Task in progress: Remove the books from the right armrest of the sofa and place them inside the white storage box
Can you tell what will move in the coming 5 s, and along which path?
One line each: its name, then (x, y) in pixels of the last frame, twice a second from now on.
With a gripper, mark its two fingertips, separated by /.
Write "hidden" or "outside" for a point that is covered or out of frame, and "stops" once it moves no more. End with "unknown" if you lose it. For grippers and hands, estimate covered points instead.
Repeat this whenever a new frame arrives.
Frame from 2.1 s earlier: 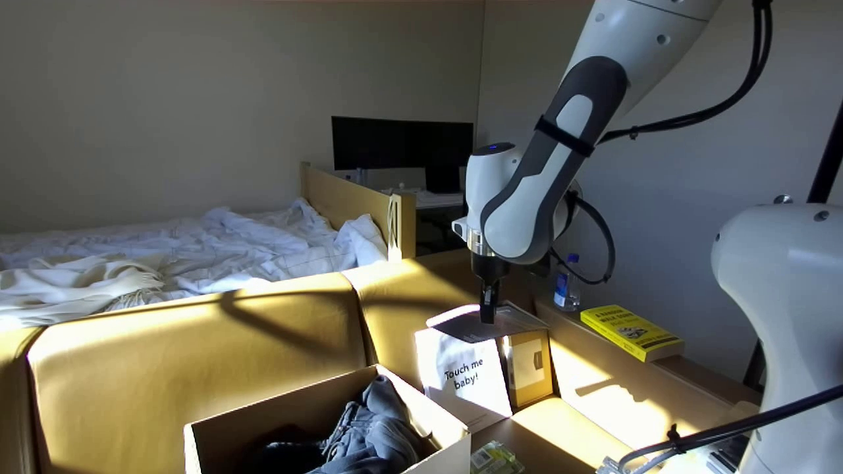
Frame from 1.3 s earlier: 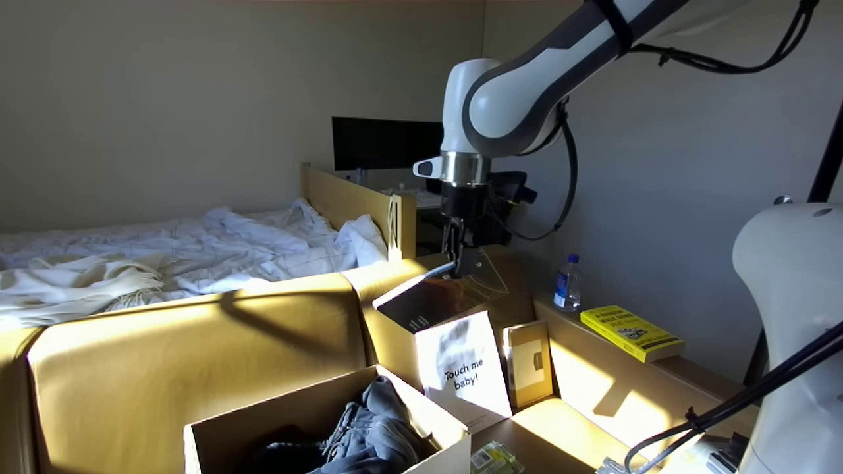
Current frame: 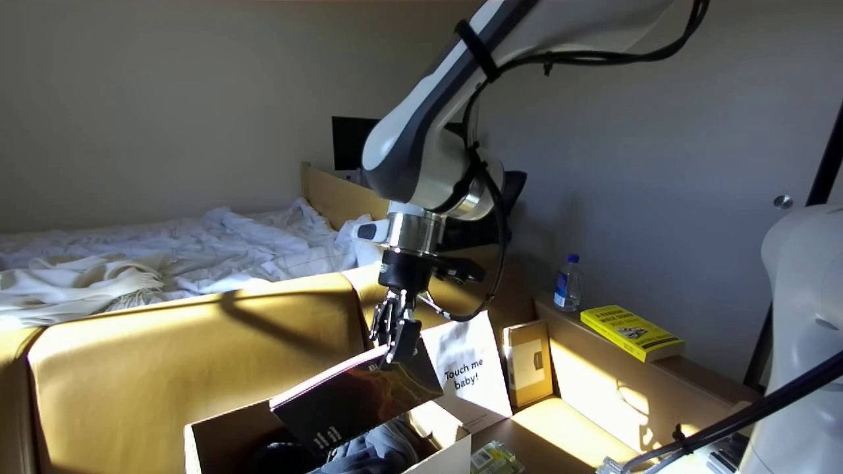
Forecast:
dark-covered book: (360, 395) (351, 430) (342, 464) (344, 466) (357, 471) stops
gripper: (384, 376)/(385, 377) (368, 435)/(368, 436) (347, 452)/(348, 456) (327, 406)/(334, 423) (334, 332)/(345, 356) (442, 276)/(458, 298) (542, 242)/(557, 265) (564, 226)/(574, 251) (571, 235)/(576, 257) (578, 222)/(571, 241) (597, 227)/(588, 248)

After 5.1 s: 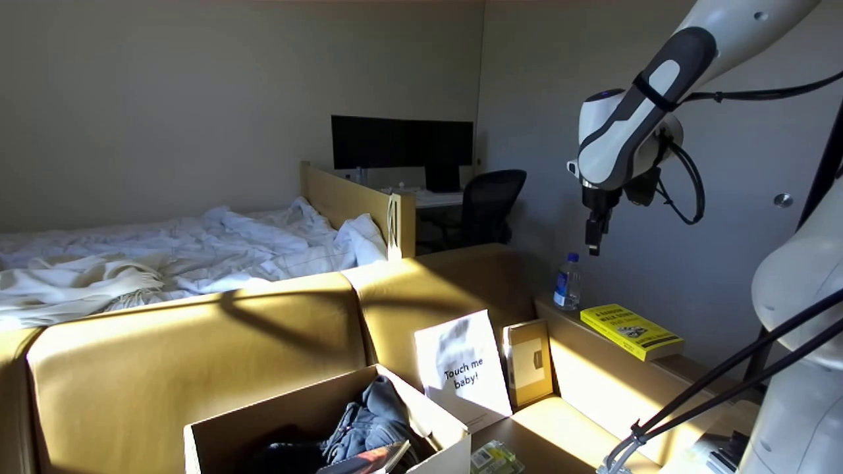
gripper: (602, 234)/(594, 254) (629, 288)/(619, 312) (658, 290)/(646, 320) (640, 305)/(629, 337) (622, 301)/(611, 332) (633, 314)/(618, 343) (638, 336)/(623, 365) (635, 332)/(622, 361) (641, 331)/(631, 363) (646, 338)/(640, 360) (645, 337)/(641, 352)

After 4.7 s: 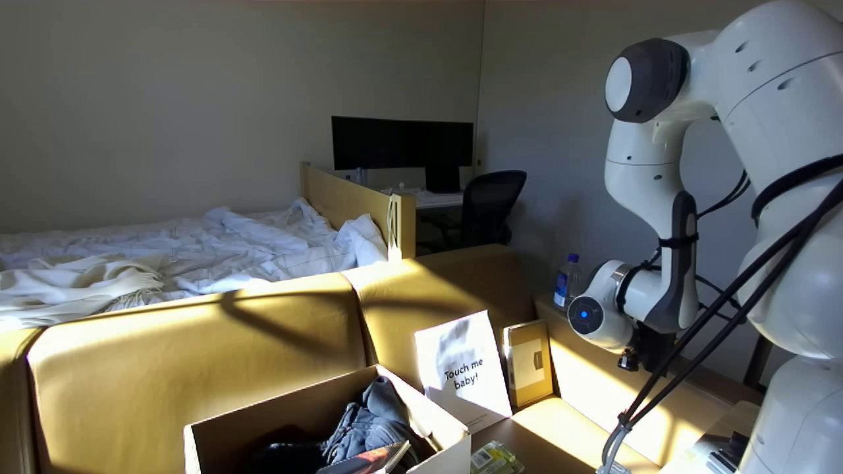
yellow book: (631, 332) (630, 328) (621, 316) (588, 314) (545, 334) (545, 360) (551, 359) (489, 317) (416, 301) (378, 294) (386, 338)
gripper: (645, 338)/(640, 355) (644, 333)/(640, 347) (635, 309)/(631, 323) (607, 295)/(604, 309) (557, 310)/(557, 323) (553, 334)/(557, 347) (565, 331)/(570, 343) (515, 297)/(514, 307) (436, 260)/(435, 268) (414, 274)/(415, 282) (405, 315)/(405, 329)

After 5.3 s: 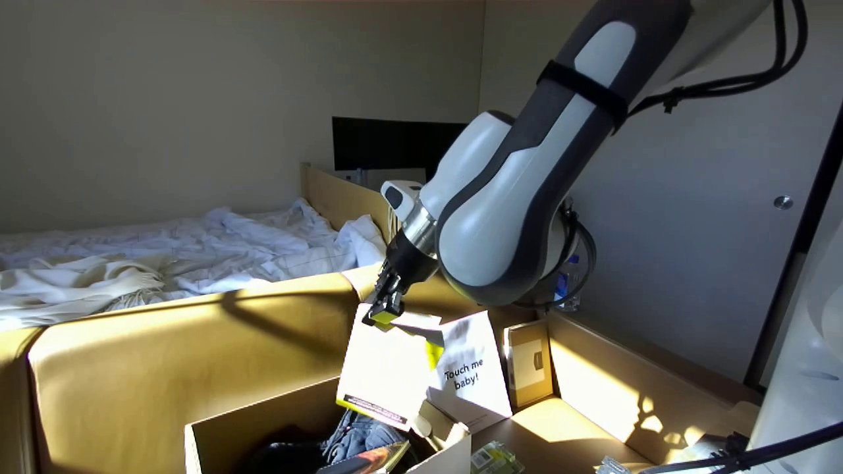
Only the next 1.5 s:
dark-covered book: (357, 471) (345, 469) (337, 467) (337, 467)
yellow book: (391, 367) (392, 401) (393, 421) (393, 421)
gripper: (369, 306)/(366, 322) (368, 303)/(364, 320) (359, 301)/(354, 321) (421, 267)/(416, 281)

